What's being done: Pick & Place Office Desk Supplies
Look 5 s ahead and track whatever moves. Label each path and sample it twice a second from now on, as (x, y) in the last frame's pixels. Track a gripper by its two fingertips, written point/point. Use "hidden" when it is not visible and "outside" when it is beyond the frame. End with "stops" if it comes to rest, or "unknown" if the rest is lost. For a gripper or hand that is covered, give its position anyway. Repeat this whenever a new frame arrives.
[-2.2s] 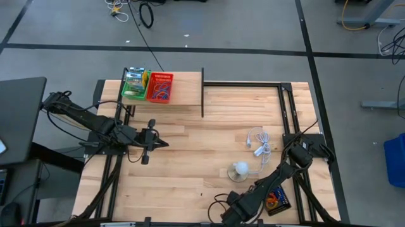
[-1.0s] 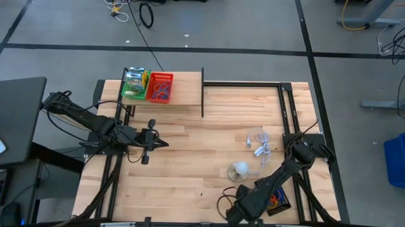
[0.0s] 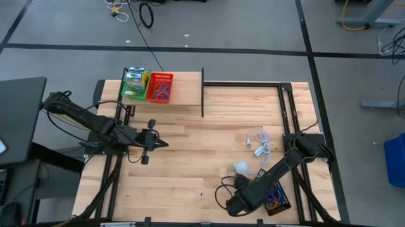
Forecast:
black basket of rubber bands: (275, 198) (275, 198) (273, 197) (261, 201) (248, 199) (230, 188) (222, 180) (220, 182) (219, 184) (219, 186) (216, 179)
small lamp with white bulb: (239, 172) (239, 172) (239, 172) (239, 172) (239, 172) (238, 169) (237, 164) stops
robot's right gripper: (257, 193)/(262, 186) (255, 192)/(260, 186) (256, 195)/(260, 190) (246, 206)/(246, 205) (233, 206)/(234, 206) (216, 196)/(216, 196) (209, 191)/(209, 190) (220, 198)/(219, 198) (226, 198)/(226, 198) (229, 199)/(229, 199) (221, 194)/(219, 193)

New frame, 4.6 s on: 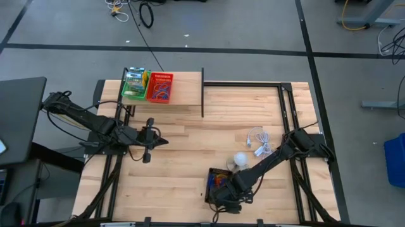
black basket of rubber bands: (219, 187) (216, 177) (216, 179) (217, 180) (218, 181) (218, 182) (216, 181) (213, 180) (204, 182) (197, 178) (193, 152)
robot's left gripper: (169, 142)/(169, 143) (171, 144)/(170, 149) (182, 151)/(181, 162) (197, 163)/(199, 173) (204, 163)/(208, 173) (206, 161)/(211, 170) (206, 164)/(211, 172) (207, 165)/(211, 170) (207, 171)/(207, 171) (200, 166)/(200, 166) (194, 140)/(194, 140)
robot's right gripper: (229, 198)/(228, 198) (221, 194)/(220, 193) (224, 197)/(219, 192) (232, 194)/(226, 185) (249, 181)/(246, 172) (253, 180)/(250, 170) (252, 178)/(249, 169) stops

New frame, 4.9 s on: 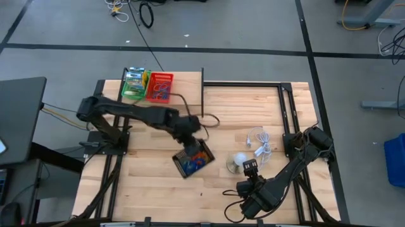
black basket of rubber bands: (194, 158) (188, 125) (186, 97) (187, 86) stops
robot's left gripper: (196, 148)/(196, 148) (186, 108)/(186, 108) (183, 84)/(183, 84) (183, 76)/(184, 76) (181, 75)/(181, 75) (178, 75)/(179, 75) (179, 75)/(183, 76) (185, 71)/(191, 75) (183, 87)/(181, 97) (163, 112)/(156, 123) (168, 136)/(160, 146)
robot's right gripper: (250, 179)/(247, 170) (249, 180)/(246, 171) (248, 181)/(246, 172) (248, 182)/(245, 172) (249, 182)/(246, 173) (249, 183)/(246, 173) (250, 183)/(246, 174) (246, 184)/(242, 175) (224, 200)/(220, 190) (211, 210)/(207, 197) (261, 199)/(253, 186)

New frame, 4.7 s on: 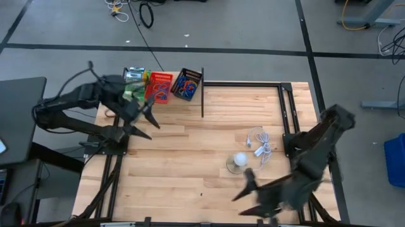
robot's left gripper: (160, 126)/(152, 136) (170, 143)/(162, 152) (174, 149)/(167, 159) (180, 148)/(173, 158) (181, 147)/(175, 157) (180, 149)/(173, 160) (180, 148)/(174, 159) (175, 142)/(169, 153) (161, 133)/(157, 143) (162, 137)/(159, 147) (155, 134)/(152, 143)
robot's right gripper: (234, 214)/(228, 201) (262, 187)/(255, 175) (257, 172)/(252, 161) (252, 160)/(248, 150) (261, 157)/(257, 147) (259, 154)/(255, 144) stops

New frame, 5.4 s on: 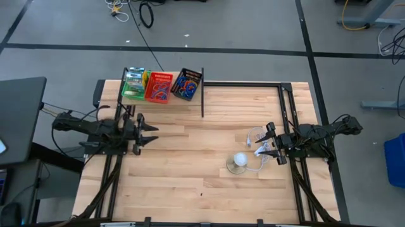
robot's left gripper: (159, 130)/(158, 137) (159, 136)/(158, 142) (158, 139)/(156, 146) (157, 145)/(154, 151) (159, 128)/(159, 135) (158, 137)/(157, 144) stops
robot's right gripper: (258, 153)/(255, 143) (258, 153)/(255, 143) (258, 153)/(255, 143) (258, 153)/(255, 143) (253, 136)/(253, 126) stops

